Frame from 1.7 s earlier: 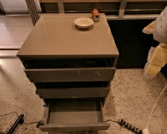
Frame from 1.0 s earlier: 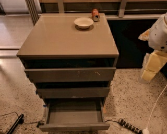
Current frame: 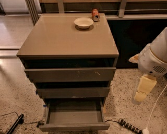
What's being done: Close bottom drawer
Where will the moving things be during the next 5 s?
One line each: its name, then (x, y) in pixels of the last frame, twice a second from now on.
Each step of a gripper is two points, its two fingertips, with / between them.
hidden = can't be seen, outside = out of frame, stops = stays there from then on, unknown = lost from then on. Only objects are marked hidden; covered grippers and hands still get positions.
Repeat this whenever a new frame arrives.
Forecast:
robot gripper with yellow fingers: (129, 60)/(135, 102) (128, 67)/(133, 94) (128, 74)/(130, 86) (127, 79)/(128, 82) (128, 87)/(129, 90) (128, 101)/(129, 104) (128, 112)/(128, 115) (124, 115)/(125, 117) (116, 112)/(116, 115) (107, 110)/(108, 112) (105, 114)/(105, 116)

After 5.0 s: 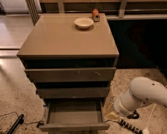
robot gripper with yellow fingers: (105, 114)/(105, 116) (104, 121)/(105, 123) (102, 125)/(103, 127) (99, 128)/(100, 130) (97, 131)/(98, 132) (97, 131)/(98, 133) (97, 133)/(98, 133) (97, 133)/(98, 133) (95, 132)/(96, 132) (92, 129)/(93, 131) (92, 131)/(93, 132)

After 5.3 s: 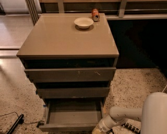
robot gripper with yellow fingers: (92, 133)/(93, 133) (92, 133)/(93, 133) (92, 133)/(93, 133) (92, 133)/(93, 133) (93, 133)/(94, 133) (92, 133)/(93, 133) (91, 133)/(92, 133) (89, 132)/(89, 133) (87, 128)/(86, 130) (87, 126)/(86, 127) (87, 126)/(86, 127)

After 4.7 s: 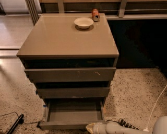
gray bottom drawer: (74, 114) (74, 114) (74, 114) (75, 109) (75, 108) stops
robot gripper with yellow fingers: (87, 126)/(86, 127) (87, 126)/(86, 127) (87, 126)/(86, 127) (93, 121)/(85, 132) (93, 120)/(84, 133) (91, 122)/(84, 132) (88, 124)/(85, 129) (87, 125)/(87, 127) (86, 122)/(85, 123) (84, 118)/(84, 119) (83, 116)/(83, 117)

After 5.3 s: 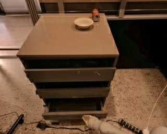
gray bottom drawer: (75, 107) (75, 107) (75, 106) (75, 102) stops
robot gripper with yellow fingers: (83, 116)/(83, 117) (84, 116)/(82, 119) (85, 115)/(78, 123) (91, 110)/(78, 126) (89, 111)/(79, 124) (86, 114)/(81, 120) (84, 116)/(83, 117) (82, 112)/(81, 113) (80, 109)/(79, 110) (80, 108)/(78, 110) (81, 107)/(77, 110)

